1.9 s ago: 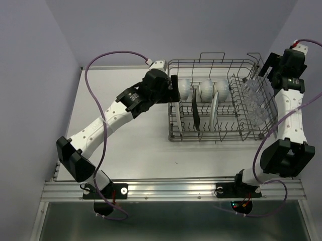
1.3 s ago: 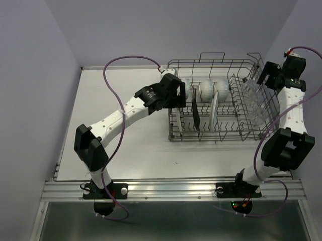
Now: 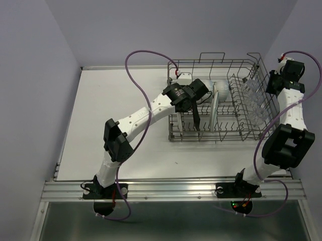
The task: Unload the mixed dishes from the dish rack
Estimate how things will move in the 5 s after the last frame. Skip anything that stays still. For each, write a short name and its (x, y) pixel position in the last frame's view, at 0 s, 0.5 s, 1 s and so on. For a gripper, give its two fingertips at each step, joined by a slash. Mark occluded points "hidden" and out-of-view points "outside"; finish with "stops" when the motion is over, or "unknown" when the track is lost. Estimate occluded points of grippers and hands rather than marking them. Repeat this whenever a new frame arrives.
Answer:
blue-striped white plate: (179, 112) (179, 106) (180, 92) (146, 82) (131, 97) (133, 107) (133, 109) (132, 113) stops
robot's left gripper: (177, 107)/(179, 107) (177, 103)/(180, 104) (181, 84)/(185, 85) (142, 68)/(145, 68) (118, 95)/(120, 94) (121, 106)/(123, 105) (121, 106)/(122, 105) (114, 116)/(121, 111) (110, 115)/(121, 107) (96, 85)/(110, 78) (77, 85)/(92, 73)
robot's right gripper: (265, 88)/(269, 89) (265, 88)/(268, 89) (265, 88)/(267, 88) (265, 88)/(267, 88) (264, 88)/(266, 88) (264, 87)/(265, 87) (264, 87)/(265, 87) (264, 87)/(265, 87) (265, 86)/(266, 86) (255, 88)/(274, 87) (212, 71)/(230, 65)

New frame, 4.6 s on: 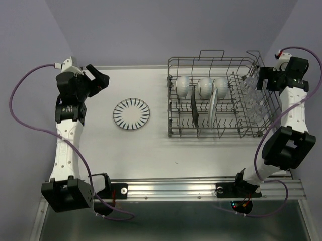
dark teal square plate: (194, 107) (194, 107) (194, 107) (194, 107) (194, 107) (194, 107) (194, 107) (196, 104) (200, 95) (194, 93) (181, 100)
robot's left gripper: (93, 85)/(108, 77) (78, 82)/(93, 71) (89, 84)/(102, 74) (87, 84)/(100, 74) (86, 85)/(99, 75) (85, 85)/(99, 75) (86, 85)/(99, 75) (87, 85)/(100, 75) (88, 85)/(101, 75) (120, 82)/(133, 76) (139, 83)/(150, 76)
robot's right gripper: (256, 85)/(275, 85) (203, 76)/(219, 70) (175, 102)/(191, 95) (180, 100)/(199, 95) (183, 106)/(195, 103) (190, 105)/(194, 104) (190, 104)/(194, 104) (192, 102)/(196, 101) (199, 91)/(202, 90) (190, 90)/(192, 88) (183, 110)/(183, 107)

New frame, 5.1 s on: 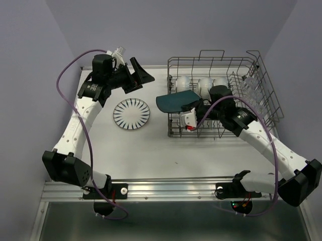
dark teal square plate: (179, 101) (175, 97) (176, 88) (176, 90) (153, 91) (136, 98) (132, 110) (132, 111) (130, 114) stops
robot's left gripper: (142, 85)/(154, 78) (151, 92)/(163, 85) (160, 92)/(168, 87) (165, 88)/(166, 87) (145, 84)/(146, 83) (123, 103)/(125, 101) (123, 110)/(124, 109) (121, 111)/(123, 109) (114, 118)/(124, 109) (104, 117)/(116, 107) (96, 98)/(109, 87)
robot's right gripper: (180, 110)/(180, 107) (176, 104)/(176, 101) (175, 98)/(175, 96) (175, 102)/(178, 90) (180, 103)/(192, 84) (194, 89)/(215, 84) (197, 88)/(218, 85) (198, 88)/(219, 85) (197, 89)/(218, 85) (202, 93)/(223, 93) (205, 102)/(224, 104)

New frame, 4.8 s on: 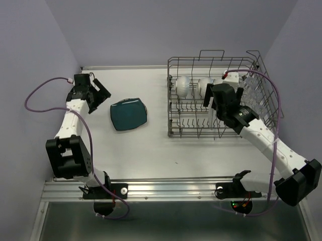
watermelon-pattern white plate: (213, 108) (213, 108) (213, 108) (213, 108) (214, 109) (215, 110) (222, 102) (213, 97) (186, 92) (176, 83) (174, 80)
robot's left gripper: (97, 107)/(109, 96) (97, 98)/(110, 87) (95, 99)/(109, 88) (95, 99)/(109, 88) (96, 99)/(110, 89) (97, 99)/(111, 88) (97, 99)/(111, 88) (101, 96)/(115, 87) (125, 78)/(138, 72) (136, 78)/(149, 70) (151, 85)/(163, 77)
robot's right gripper: (209, 97)/(229, 99) (203, 105)/(219, 106) (209, 107)/(213, 107) (210, 107)/(212, 107) (210, 106)/(213, 106) (211, 107)/(214, 107) (219, 100)/(222, 101) (215, 89)/(218, 88) (187, 88)/(188, 85) (180, 92)/(180, 89) (174, 89)/(175, 86)

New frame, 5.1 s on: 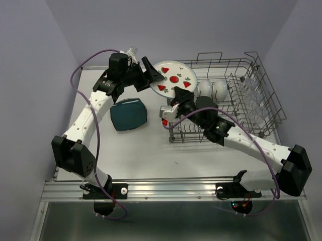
watermelon-pattern white plate: (174, 79) (174, 85) (151, 88) (130, 92) (126, 105) (126, 111) (125, 113) stops
robot's left gripper: (153, 84)/(164, 77) (161, 83)/(162, 82) (149, 78)/(150, 77) (119, 97)/(120, 96) (115, 105)/(116, 104) (115, 109)/(116, 108) (113, 115)/(116, 112) (102, 119)/(113, 109) (104, 116)/(116, 107) (89, 94)/(103, 84) (136, 86)/(153, 82)
robot's right gripper: (174, 89)/(174, 87) (173, 96)/(176, 85) (167, 109)/(174, 89) (189, 93)/(209, 84) (199, 89)/(220, 85) (199, 89)/(221, 84) (200, 89)/(222, 84) (198, 91)/(219, 86) (199, 92)/(220, 87) (208, 86)/(228, 85) (198, 83)/(216, 81)

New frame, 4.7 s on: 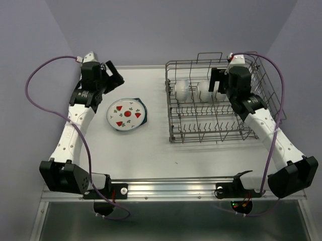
white bowl: (181, 90) (181, 90) (181, 90) (181, 90) (181, 90) (181, 89) (182, 88) (183, 88) (184, 84) (186, 75) (189, 72)
robot's left gripper: (106, 86)/(121, 78) (150, 92)/(166, 89) (167, 103)/(173, 103) (170, 105)/(171, 105) (170, 104)/(171, 104) (170, 104)/(171, 104) (170, 104)/(171, 104) (170, 104)/(171, 104) (170, 104)/(171, 104) (170, 104)/(171, 104) (166, 99)/(175, 97)
robot's right gripper: (209, 81)/(229, 80) (198, 84)/(215, 83) (189, 84)/(203, 86) (183, 85)/(196, 87) (178, 85)/(190, 87) (177, 86)/(183, 88) (178, 88)/(181, 89) (179, 85)/(181, 87) (181, 84)/(182, 86) (185, 71)/(185, 71) (188, 74)/(188, 74)

